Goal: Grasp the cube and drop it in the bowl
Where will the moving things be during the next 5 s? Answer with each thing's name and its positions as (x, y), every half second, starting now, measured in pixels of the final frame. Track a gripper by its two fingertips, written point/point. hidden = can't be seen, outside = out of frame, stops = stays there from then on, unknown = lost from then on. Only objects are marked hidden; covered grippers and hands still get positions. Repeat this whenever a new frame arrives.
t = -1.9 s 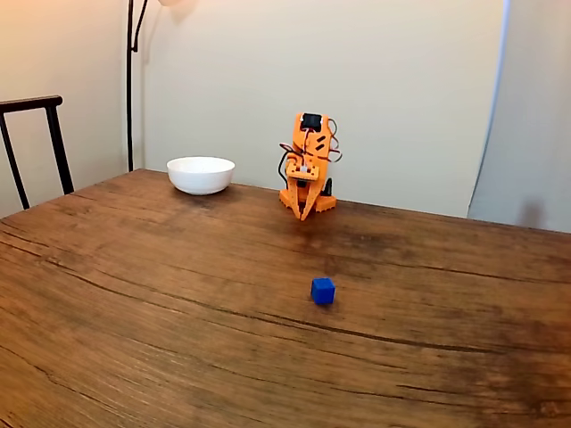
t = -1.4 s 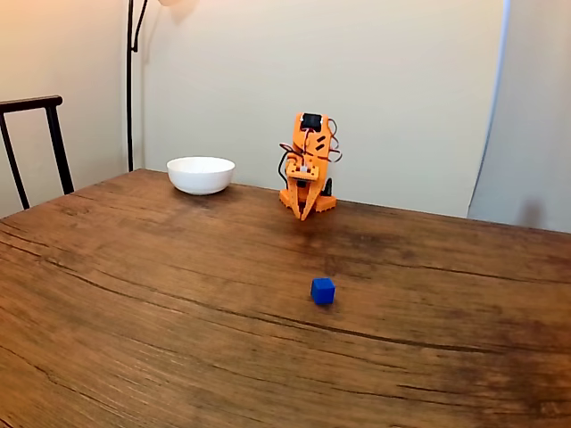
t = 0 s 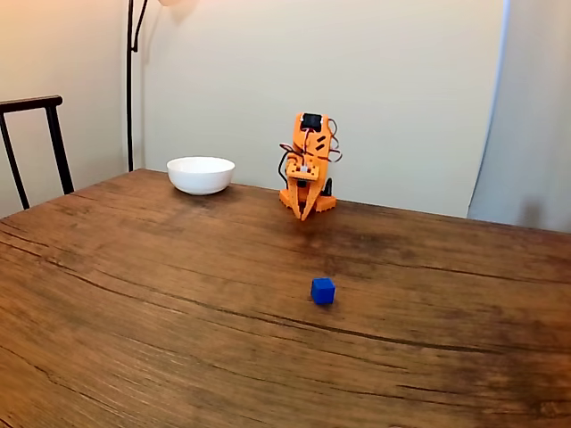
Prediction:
gripper: (302, 214)/(302, 214) (322, 210)/(322, 210) (329, 203)/(329, 203) (323, 162)/(323, 162) (321, 147)/(321, 147) (314, 163)/(314, 163) (318, 186)/(318, 186) (325, 201)/(325, 201) (332, 191)/(332, 191) (336, 227)/(336, 227) (338, 228)/(303, 233)

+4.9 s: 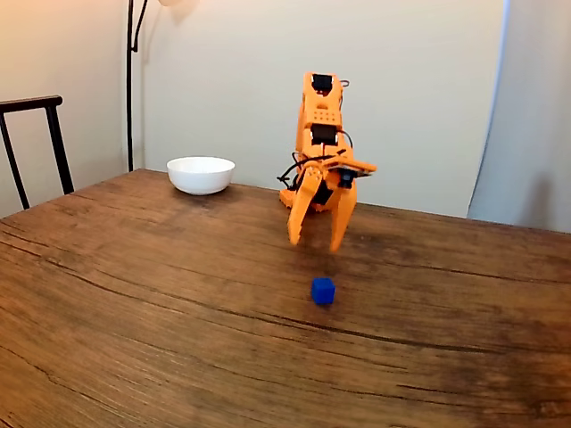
blue cube: (323, 291) (323, 291) (323, 291) (324, 291) (327, 291) (330, 291) (334, 290) (338, 287) (342, 246) (323, 194) (288, 149)
gripper: (338, 227)/(303, 231) (348, 233)/(314, 238) (356, 259)/(320, 264) (343, 275)/(308, 278) (342, 278)/(285, 284) (351, 283)/(313, 287) (350, 283)/(334, 285) (351, 282)/(336, 284) (360, 237)/(344, 239) (347, 162)/(333, 165) (311, 127)/(298, 130)

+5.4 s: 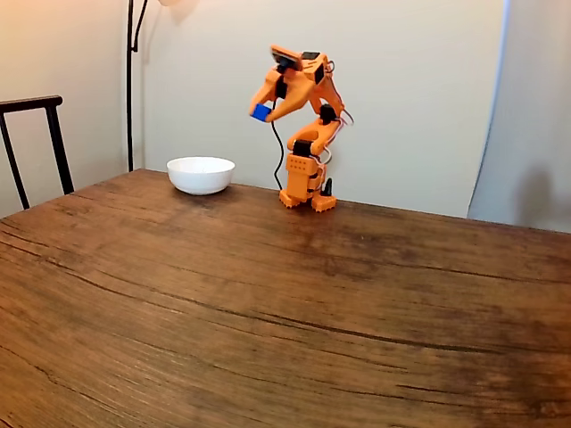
blue cube: (260, 112) (244, 123) (228, 135) (219, 150) (210, 169) hidden hidden hidden hidden hidden hidden
gripper: (261, 97)/(253, 101) (227, 110)/(227, 114) (215, 124)/(219, 128) (207, 139)/(212, 143) (206, 138)/(214, 145) (205, 136)/(212, 143) (210, 127)/(210, 127) (236, 134)/(236, 134) (275, 107)/(275, 107) (287, 133)/(287, 133) (283, 186)/(283, 186)

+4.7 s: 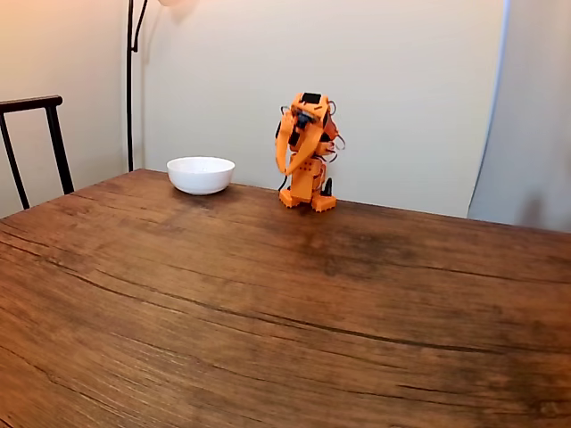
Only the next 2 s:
gripper: (285, 153)/(285, 153) (283, 197)/(283, 197) (287, 203)/(287, 203) (294, 213)/(294, 213) (294, 214)/(294, 214)

